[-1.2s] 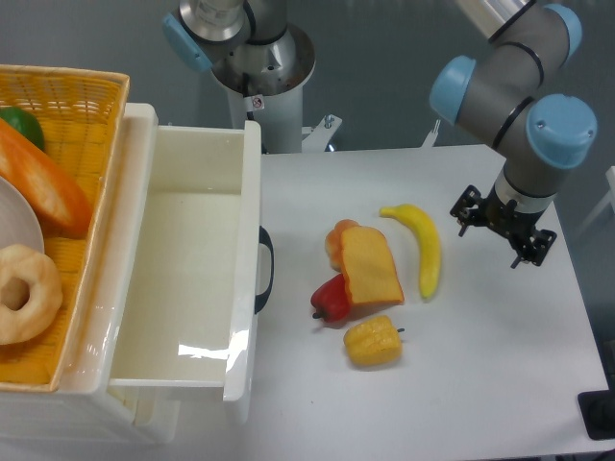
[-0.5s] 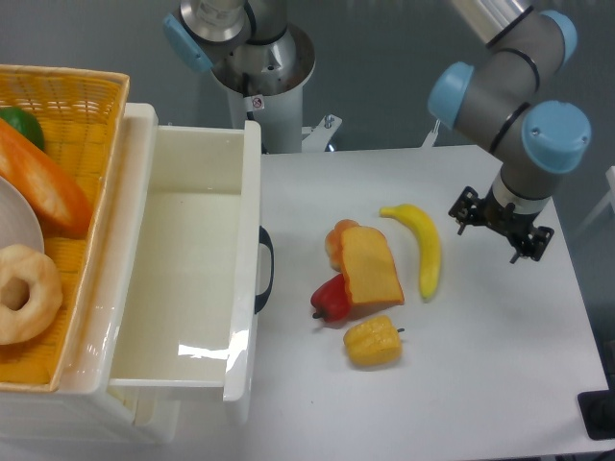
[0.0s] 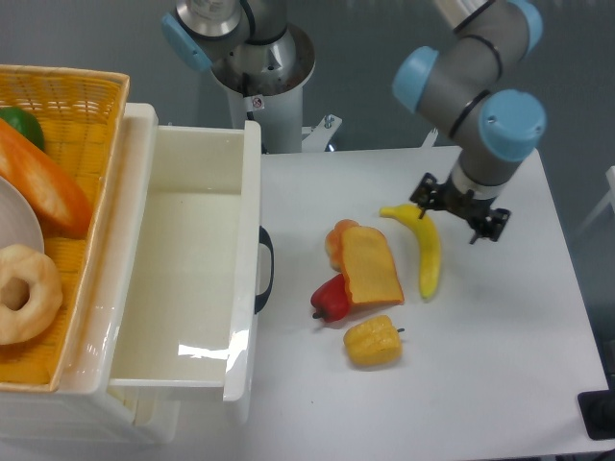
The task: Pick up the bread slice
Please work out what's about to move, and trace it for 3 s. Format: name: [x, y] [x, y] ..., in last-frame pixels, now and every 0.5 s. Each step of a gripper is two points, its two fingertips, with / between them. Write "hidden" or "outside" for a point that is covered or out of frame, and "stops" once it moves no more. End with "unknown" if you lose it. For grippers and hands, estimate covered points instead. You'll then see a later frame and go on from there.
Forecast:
bread slice: [371, 268] [371, 268] [371, 268] [371, 268] [375, 273] [389, 281] [402, 287]
gripper: [479, 236]/[433, 212] [427, 254]/[378, 237] [392, 267]/[344, 258] [386, 270]/[339, 259] [372, 271]/[356, 268] [370, 269]/[370, 269] [403, 276]/[403, 276]

